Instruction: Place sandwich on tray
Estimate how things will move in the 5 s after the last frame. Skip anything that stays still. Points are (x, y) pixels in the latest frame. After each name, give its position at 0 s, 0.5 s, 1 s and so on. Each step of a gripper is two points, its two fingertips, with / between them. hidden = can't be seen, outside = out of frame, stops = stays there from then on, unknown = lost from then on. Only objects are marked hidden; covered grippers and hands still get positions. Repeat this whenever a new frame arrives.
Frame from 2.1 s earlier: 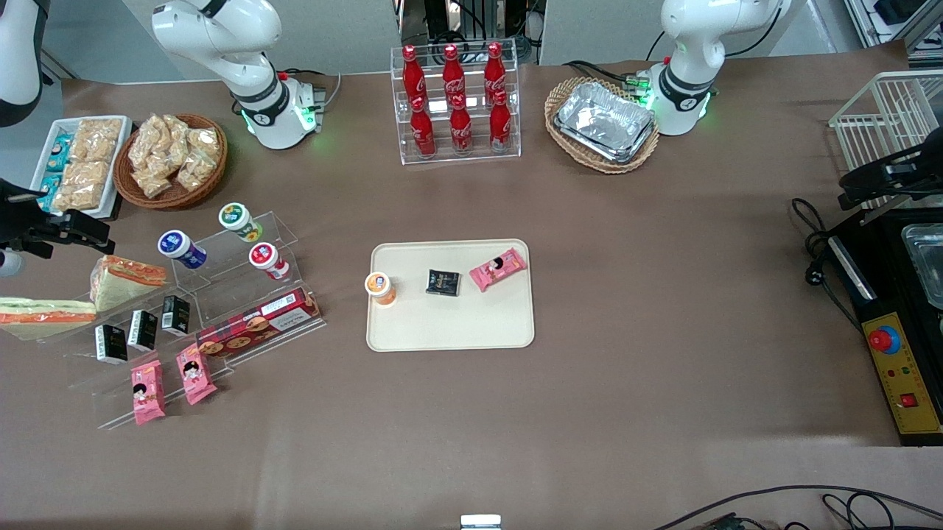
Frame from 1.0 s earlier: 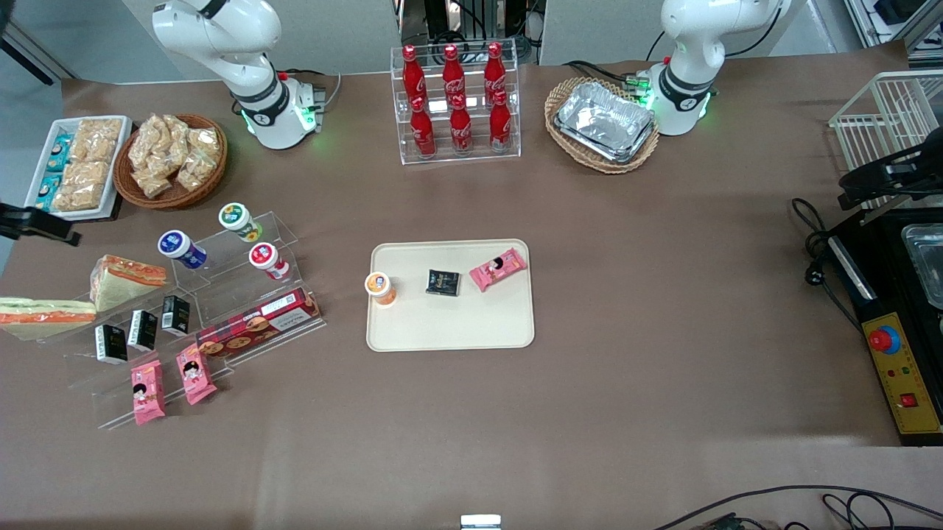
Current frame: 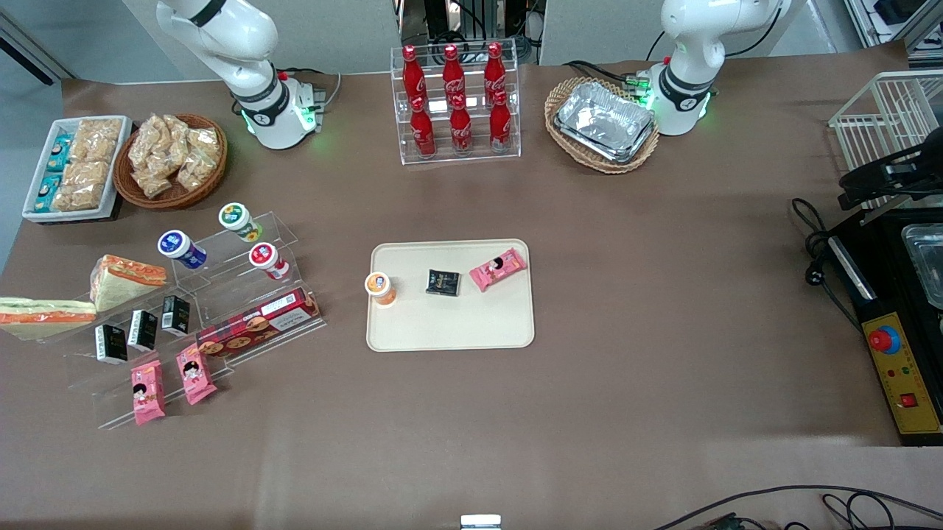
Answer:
long wrapped sandwich: (44, 317) (44, 317) (44, 317) (44, 317) (44, 317) (36, 303) (26, 284) (58, 276) (191, 285) (329, 294) (409, 304)
gripper: outside outside outside (17, 289)/outside (35, 298)/(21, 338) (44, 313)/(39, 331) (7, 293)/(2, 309) (36, 269)/(33, 282) (180, 276)/(177, 290) (324, 294)/(319, 306) (395, 295)/(392, 306)

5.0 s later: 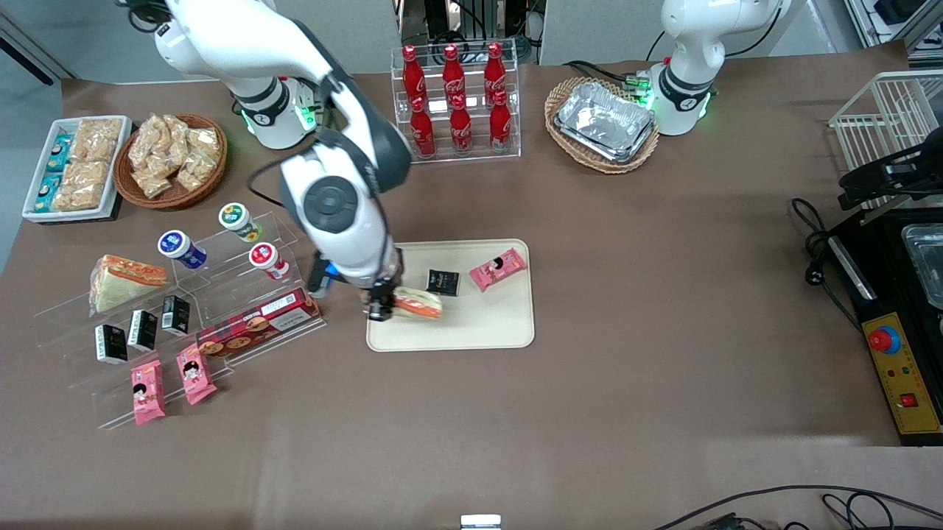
long wrapped sandwich: (411, 305) (430, 314) (447, 321) (455, 317) (455, 317) (454, 317) (448, 319) stops
gripper: (398, 296)/(394, 306) (436, 308)/(433, 318) (438, 318)/(436, 326) (451, 310)/(450, 318) (449, 311)/(448, 318) (448, 312)/(447, 319) (443, 311)/(442, 329) (423, 311)/(417, 350) (374, 285)/(374, 329) (343, 273)/(364, 313) (268, 278)/(305, 307)

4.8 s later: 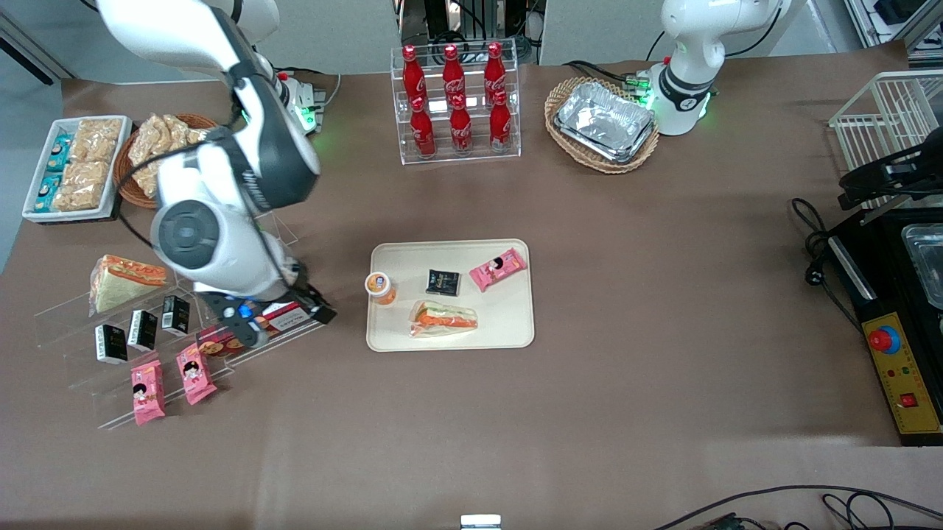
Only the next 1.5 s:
gripper: (298, 276)/(329, 310) (206, 275)/(248, 295) (132, 255)/(176, 261) (122, 228)/(169, 231)

